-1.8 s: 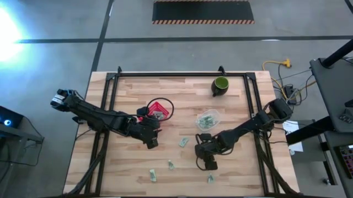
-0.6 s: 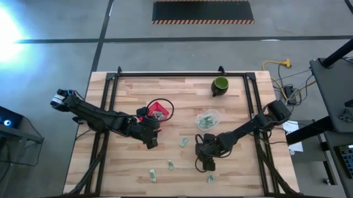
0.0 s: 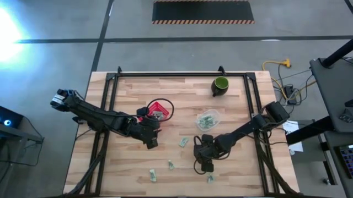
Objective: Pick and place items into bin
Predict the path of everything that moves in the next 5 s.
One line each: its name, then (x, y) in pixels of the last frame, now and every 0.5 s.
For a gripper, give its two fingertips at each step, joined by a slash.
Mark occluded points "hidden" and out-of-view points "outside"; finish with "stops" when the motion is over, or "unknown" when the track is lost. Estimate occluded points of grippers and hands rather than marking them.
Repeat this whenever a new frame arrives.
robot's left gripper: (160, 124)/(161, 129) (160, 124)/(161, 129) (160, 124)/(161, 129) (160, 124)/(162, 129) (161, 124)/(162, 129) (161, 124)/(163, 129) (161, 124)/(163, 129) (162, 125)/(163, 130) (165, 152)/(164, 157) (170, 159)/(168, 164) (172, 160)/(170, 164)
robot's right gripper: (201, 160)/(202, 153) (201, 158)/(201, 156) (201, 157)/(201, 157) (202, 152)/(202, 152) (206, 135)/(206, 135) (207, 120)/(207, 120) (211, 119)/(211, 117) (210, 121)/(210, 116) (214, 135)/(214, 130) (216, 150)/(216, 146) (217, 152)/(217, 148)

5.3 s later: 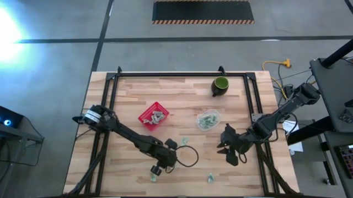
crumpled green banknote: (172, 164) hidden hidden (159, 116) stops
robot's left gripper: (172, 161)/(170, 164) (169, 155)/(169, 155) (157, 123)/(157, 123) (149, 112)/(150, 115) (153, 110)/(154, 115) (154, 106)/(156, 111) (154, 108)/(156, 114) (151, 122)/(152, 128) (147, 136)/(147, 142) (150, 141)/(150, 146) (152, 143)/(152, 149)
robot's right gripper: (217, 152)/(217, 148) (217, 152)/(217, 148) (216, 150)/(217, 147) (216, 164)/(215, 159) (215, 185)/(212, 177) (211, 183)/(208, 175) (211, 180)/(209, 175) (213, 176)/(213, 176) (208, 165)/(208, 165) (209, 135)/(209, 135) (212, 120)/(212, 120)

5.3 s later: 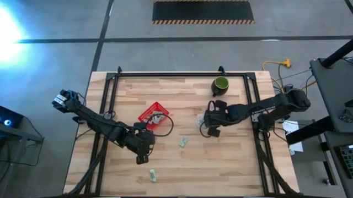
folded green banknote: (153, 175) (153, 175) (153, 175) hidden hidden hidden hidden (152, 136) (151, 122) hidden hidden
robot's left gripper: (152, 142)/(153, 148) (150, 147)/(150, 153) (150, 165)/(147, 171) (154, 170)/(151, 175) (154, 170)/(150, 175) (152, 171)/(152, 172) (150, 159)/(150, 159) (149, 136)/(149, 136) (146, 122)/(146, 122) (151, 118)/(151, 118) (152, 111)/(152, 111)
robot's right gripper: (210, 118)/(211, 118) (210, 120)/(211, 116) (208, 125)/(208, 121) (209, 132)/(209, 130) (211, 141)/(211, 138) (211, 140)/(211, 138) (210, 141)/(210, 138) (209, 139)/(209, 137) (209, 139)/(209, 137) (207, 138)/(207, 135) (206, 138)/(206, 135)

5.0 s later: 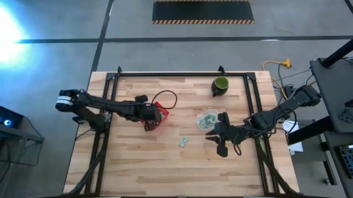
folded green banknote: (184, 142) (184, 142) (184, 142) (184, 142) (184, 142) (184, 142) (184, 142) hidden hidden hidden (206, 119)
robot's right gripper: (206, 138)/(206, 135) (206, 137)/(206, 135) (201, 148)/(200, 144) (189, 149)/(187, 143) (186, 144)/(183, 137) (186, 146)/(183, 138) (185, 144)/(184, 137) (186, 141)/(185, 138) (186, 139)/(186, 139) (191, 130)/(191, 130) (210, 120)/(210, 120)

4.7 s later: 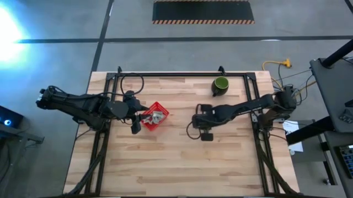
robot's left gripper: (149, 109)/(151, 113) (149, 107)/(151, 111) (150, 106)/(151, 111) (153, 105)/(154, 110) (151, 106)/(151, 111) (136, 104)/(136, 109) (132, 107)/(132, 111) (136, 111)/(135, 115) (137, 112)/(137, 116) stops
robot's right gripper: (200, 125)/(200, 124) (211, 118)/(211, 118) (207, 119)/(208, 118) (205, 121)/(206, 116) (207, 114)/(207, 108) (225, 109)/(224, 105) (231, 113)/(230, 108) (231, 116)/(230, 112) (226, 118)/(225, 116) (224, 117)/(223, 114) (225, 116)/(225, 113)

